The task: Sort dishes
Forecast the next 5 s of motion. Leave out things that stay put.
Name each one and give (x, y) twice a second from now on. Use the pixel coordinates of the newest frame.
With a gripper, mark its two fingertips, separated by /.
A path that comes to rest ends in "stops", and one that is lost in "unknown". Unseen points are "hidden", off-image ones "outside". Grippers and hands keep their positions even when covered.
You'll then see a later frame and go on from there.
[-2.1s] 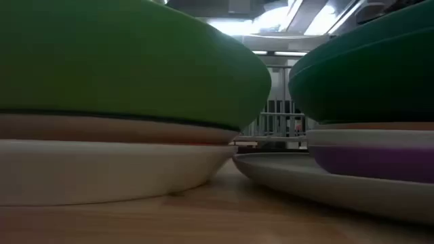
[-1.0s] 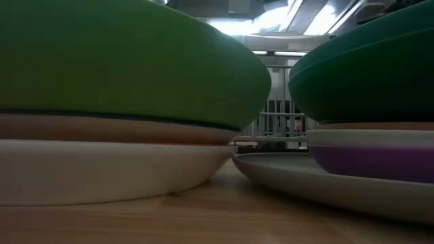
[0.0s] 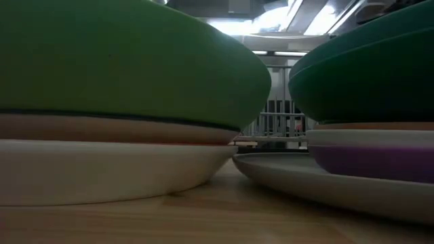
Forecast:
robot's left gripper: (88, 76)/(88, 76) (88, 77)/(88, 77) (89, 77)/(89, 77) (100, 33)/(99, 33) outside outside outside outside outside outside outside

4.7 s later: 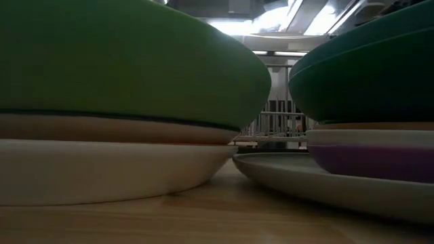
light green plate: (108, 70) (108, 70) (108, 76) (108, 86) (111, 87) (129, 58) (155, 44) (184, 31) (245, 10) (260, 3) (248, 11)
teal plate: (387, 60) (387, 60) (387, 60) (387, 60) (387, 60) (388, 60) (395, 64) stops
purple and white plate: (385, 154) (385, 154) (385, 154) (385, 154) (385, 154) (387, 154) (395, 154) stops
robot's right gripper: (355, 30)/(353, 48) (355, 30)/(353, 48) (357, 30)/(354, 48) (357, 30)/(354, 48) (358, 29)/(355, 47) (358, 27)/(354, 45) outside/(364, 16) outside/(365, 8) outside outside outside

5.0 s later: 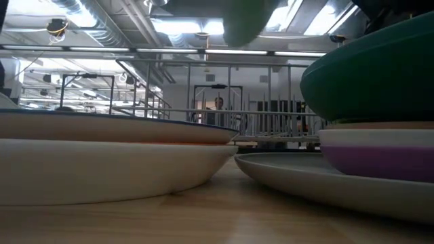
light green plate: (248, 11) (244, 39) (245, 59) (244, 73) (241, 87) (239, 94) (236, 100) (233, 103) (232, 103) stops
robot's left gripper: outside outside (242, 20)/(242, 20) (241, 36)/(241, 36) (240, 46)/(240, 46) (239, 60)/(239, 59) (231, 73)/(232, 71) (230, 80)/(235, 74) (222, 75)/(230, 69) (225, 57)/(231, 47) outside
robot's right gripper: outside outside/(340, 8) outside/(339, 14) (343, 6)/(338, 19) (342, 10)/(338, 24) (342, 14)/(338, 27) (342, 17)/(338, 30) (341, 20)/(338, 33) (341, 20)/(338, 33) (345, 15)/(339, 30) outside/(351, 20)

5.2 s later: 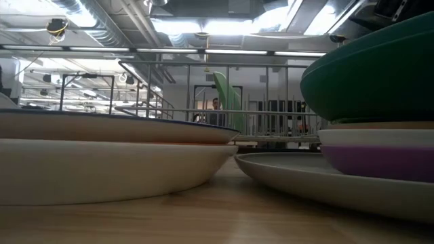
teal plate: (395, 64) (395, 64) (395, 64) (394, 65) (388, 72) (368, 94) (363, 79) (357, 55) (362, 39) (366, 24) (347, 7)
dark green plate: (393, 83) (393, 83) (393, 83) (392, 84) (386, 90) (366, 109) (362, 100) (355, 89) (354, 90) (353, 91) (346, 92)
tan plate: (396, 128) (396, 128) (396, 128) (396, 129) (394, 131) (387, 139) (388, 138) (391, 133) stops
purple and white plate: (395, 154) (395, 154) (395, 154) (394, 154) (392, 155) (385, 160) (386, 159) (388, 156) stops
robot's left gripper: outside (297, 2)/outside (336, 32)/(319, 37) (323, 70)/(299, 82) (314, 84)/(301, 91) (300, 105)/(299, 105) (314, 60)/(314, 60) outside outside outside outside
robot's right gripper: outside/(351, 20) (352, 6)/(346, 26) (352, 6)/(346, 26) (352, 6)/(346, 26) (352, 6)/(346, 26) (352, 6)/(346, 26) (352, 5)/(347, 25) (355, 3)/(348, 23) outside outside outside

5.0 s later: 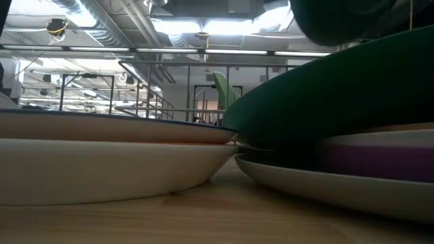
teal plate: (347, 7) (320, 12) (295, 26) (268, 46) (253, 57) (253, 63) (252, 70) (256, 73) (265, 71) (260, 78) (259, 81)
robot's left gripper: outside outside outside (268, 4)/(268, 4) (257, 8)/(257, 8) (253, 31)/(253, 31) (253, 34)/(253, 34) (255, 27)/(255, 27) (262, 22)/(262, 22) (262, 39)/(262, 39) (264, 36)/(264, 36)
robot's right gripper: outside outside outside/(361, 4) (355, 13)/(358, 22) (354, 16)/(358, 26) (354, 16)/(358, 26) (354, 18)/(358, 27) stops

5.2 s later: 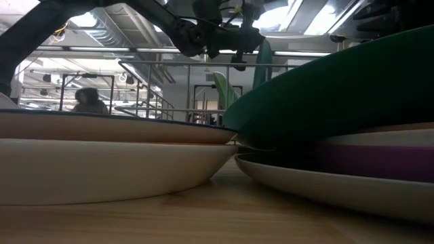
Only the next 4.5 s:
teal plate: (262, 80) (258, 83) (255, 87) (253, 89) (253, 89) (254, 89) (253, 90) (251, 91) (245, 98) (240, 103)
robot's left gripper: (264, 37)/(264, 37) (263, 43)/(263, 43) (255, 48)/(255, 48) (253, 49)/(253, 49) (253, 51)/(253, 51) (255, 52)/(255, 52) (253, 50)/(253, 50) (252, 58)/(252, 58) (244, 61)/(244, 61) (246, 64)/(246, 64)
robot's right gripper: (354, 20)/(358, 29) (354, 20)/(358, 29) (355, 25)/(359, 34) (355, 30)/(359, 38) (355, 30)/(360, 38) (356, 31)/(360, 39) (354, 25)/(356, 35) stops

